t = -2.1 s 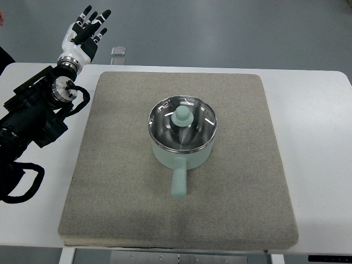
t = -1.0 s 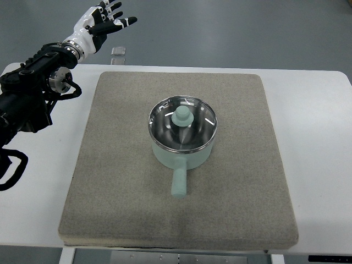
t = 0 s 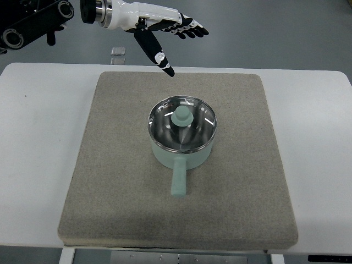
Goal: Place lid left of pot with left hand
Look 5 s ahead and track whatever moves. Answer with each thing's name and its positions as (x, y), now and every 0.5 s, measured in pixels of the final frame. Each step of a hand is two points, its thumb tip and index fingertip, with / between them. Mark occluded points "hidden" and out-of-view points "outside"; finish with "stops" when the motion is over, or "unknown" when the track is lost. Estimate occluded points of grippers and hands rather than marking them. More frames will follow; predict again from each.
black and white robot hand: (173, 75)/(208, 34) (178, 104)/(232, 77) (157, 113)/(210, 104) (155, 115)/(208, 106) (151, 127)/(203, 116) (158, 119)/(210, 106) (161, 117)/(212, 101) (162, 116)/(213, 102) (159, 117)/(211, 107) (159, 118)/(211, 109) (160, 119)/(211, 110)

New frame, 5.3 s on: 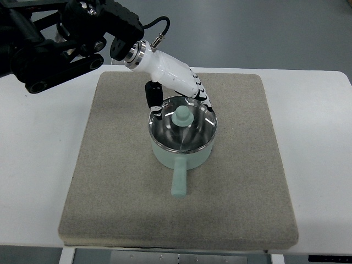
glass lid with mint green knob: (183, 124) (183, 124) (183, 124) (183, 124) (183, 124) (183, 124) (183, 124) (184, 123) (186, 122) (191, 119) (184, 108)
black and white robot hand: (160, 120)/(212, 111) (160, 120)/(211, 112) (160, 120)/(212, 113) (163, 116)/(213, 108) (166, 115)/(211, 108) (170, 116)/(207, 111) (172, 116)/(204, 114) (176, 116)/(201, 114) (180, 115)/(198, 114) (185, 111)/(202, 110) (178, 101)/(194, 98)

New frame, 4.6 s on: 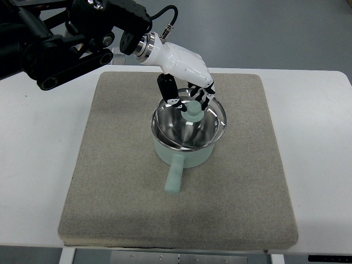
glass lid with mint green knob: (191, 118) (182, 106) (133, 83) (105, 95) (101, 110) (111, 111) (113, 116) (117, 115) (117, 117) stops
black and white robot hand: (186, 111)/(202, 109) (176, 99)/(192, 96) (126, 77)/(140, 70) (99, 89)/(113, 84) (96, 105)/(109, 99) (104, 106)/(117, 100) (107, 112)/(118, 105) (110, 110)/(122, 101) (108, 107)/(128, 87) (104, 95)/(123, 68) (97, 69)/(101, 44)

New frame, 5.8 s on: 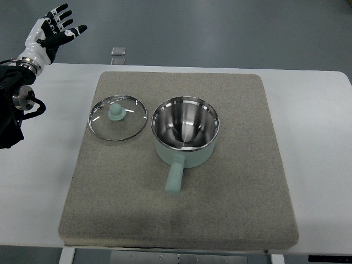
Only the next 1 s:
black and white robot hand: (86, 27)/(67, 5) (85, 20)/(65, 6) (85, 14)/(63, 8)

